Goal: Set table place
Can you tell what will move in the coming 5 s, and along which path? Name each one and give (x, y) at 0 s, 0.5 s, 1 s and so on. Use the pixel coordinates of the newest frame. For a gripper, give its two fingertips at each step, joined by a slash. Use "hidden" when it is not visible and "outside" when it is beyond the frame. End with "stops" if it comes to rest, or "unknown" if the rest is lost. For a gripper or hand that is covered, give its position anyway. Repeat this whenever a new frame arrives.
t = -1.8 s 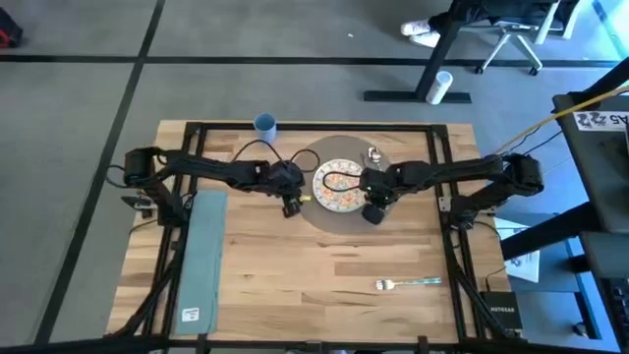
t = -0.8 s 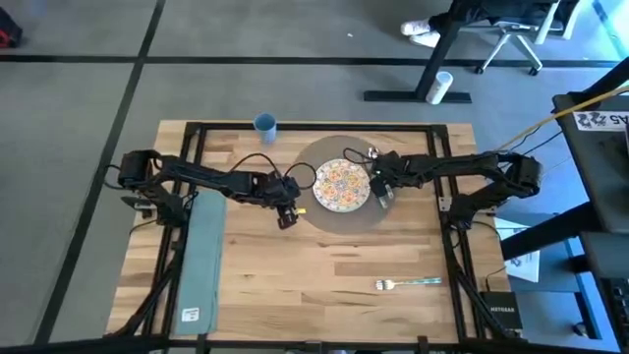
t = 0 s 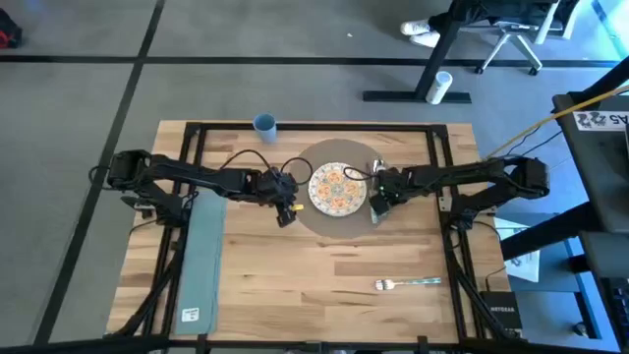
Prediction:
teal cloth napkin: (201, 262) (201, 262) (201, 262) (201, 262) (201, 262) (201, 262) (201, 262) (201, 262) (212, 252) (230, 237) (237, 231)
left gripper: (303, 206)/(303, 208) (303, 206)/(303, 208) (307, 206)/(307, 208) (311, 213)/(311, 215) (310, 222)/(309, 225) (303, 223)/(302, 226) (270, 218)/(264, 224) (234, 208)/(225, 218) (240, 197)/(233, 206) (267, 185)/(263, 190) (264, 190)/(258, 199)

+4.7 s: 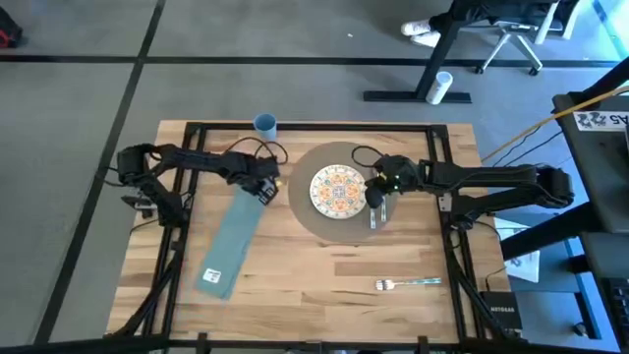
teal cloth napkin: (237, 231) (237, 231) (237, 231) (237, 231) (247, 224) (262, 213) stops
left gripper: (277, 181)/(275, 184) (255, 197)/(247, 208) (241, 239)/(230, 248) (244, 246)/(235, 255) (261, 243)/(256, 249) (281, 233)/(277, 238) (273, 237)/(265, 244) (271, 241)/(264, 248) (267, 250)/(261, 256) (252, 263)/(244, 273) (249, 277)/(242, 287)
right gripper: (365, 182)/(366, 188) (365, 182)/(366, 188) (365, 183)/(366, 189) (365, 183)/(366, 189) (365, 183)/(366, 189) (364, 184)/(365, 190) (364, 184)/(365, 190) (364, 184)/(365, 190) (362, 191)/(363, 196) (357, 205)/(358, 209) (356, 208)/(357, 212)

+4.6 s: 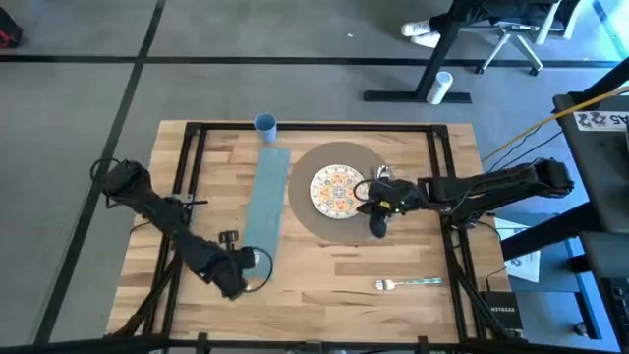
teal cloth napkin: (264, 211) (264, 211) (264, 211) (264, 211) (265, 210) (265, 221) (264, 229) (267, 216) (267, 210) (266, 203) (265, 201)
left gripper: (250, 265)/(241, 276) (249, 280)/(242, 289) (248, 295)/(244, 302) (248, 293)/(244, 300) (252, 273)/(249, 276) (254, 285)/(251, 288) (264, 288)/(261, 291) (278, 253)/(276, 256) (279, 224)/(277, 227) (279, 195)/(277, 197) (276, 179)/(274, 182)

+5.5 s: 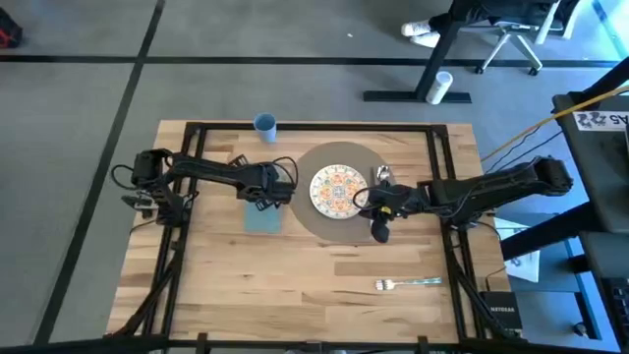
teal cloth napkin: (263, 200) (263, 200) (263, 200) (263, 200) (252, 203) (234, 209) (234, 209) (237, 217) (245, 247) (244, 254) (246, 254)
left gripper: (268, 176)/(265, 182) (270, 177)/(266, 184) (276, 187)/(270, 194) (273, 205)/(267, 212) (261, 222)/(255, 228) (245, 234)/(239, 240) (249, 198)/(244, 205) (253, 199)/(249, 204) (260, 230)/(256, 235) (261, 243)/(257, 249) (253, 230)/(248, 236)

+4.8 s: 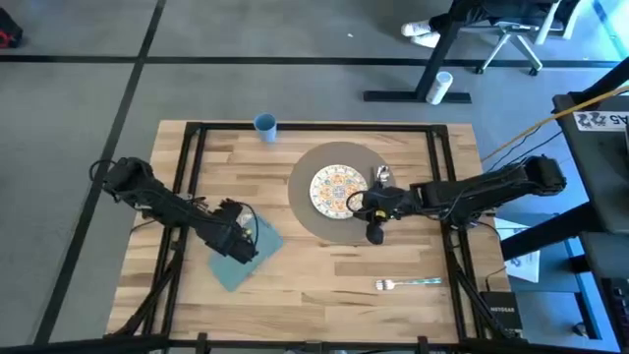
left gripper: (248, 230)/(243, 236) (260, 230)/(257, 236) (270, 235)/(266, 240) (262, 245)/(257, 251) (254, 255)/(248, 263) (253, 257)/(247, 265) (261, 252)/(256, 260) (255, 261)/(248, 268) (246, 264)/(240, 271) (246, 261)/(241, 267) (248, 260)/(243, 265)
right gripper: (352, 212)/(353, 216) (350, 214)/(351, 218) (346, 215)/(347, 219) (320, 216)/(320, 223) (295, 217)/(293, 226) (295, 216)/(293, 225) (294, 218)/(292, 227) (289, 219)/(287, 228) (285, 218)/(282, 229) (281, 218)/(278, 230) (280, 215)/(276, 227)

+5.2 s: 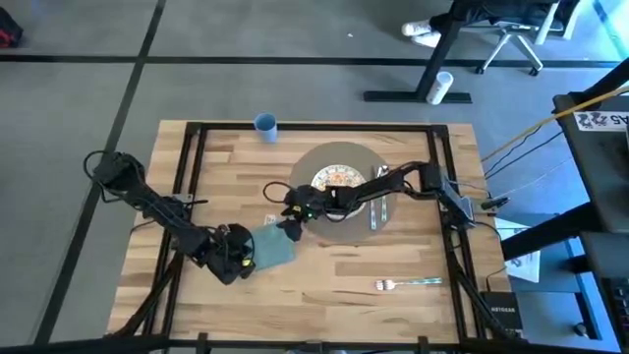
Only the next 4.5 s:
right gripper: (281, 213)/(276, 225) (277, 216)/(274, 227) (276, 218)/(273, 228) (275, 223)/(272, 229) (270, 230)/(269, 234) (281, 237)/(280, 240) (280, 235)/(279, 238) (282, 230)/(280, 236) stops

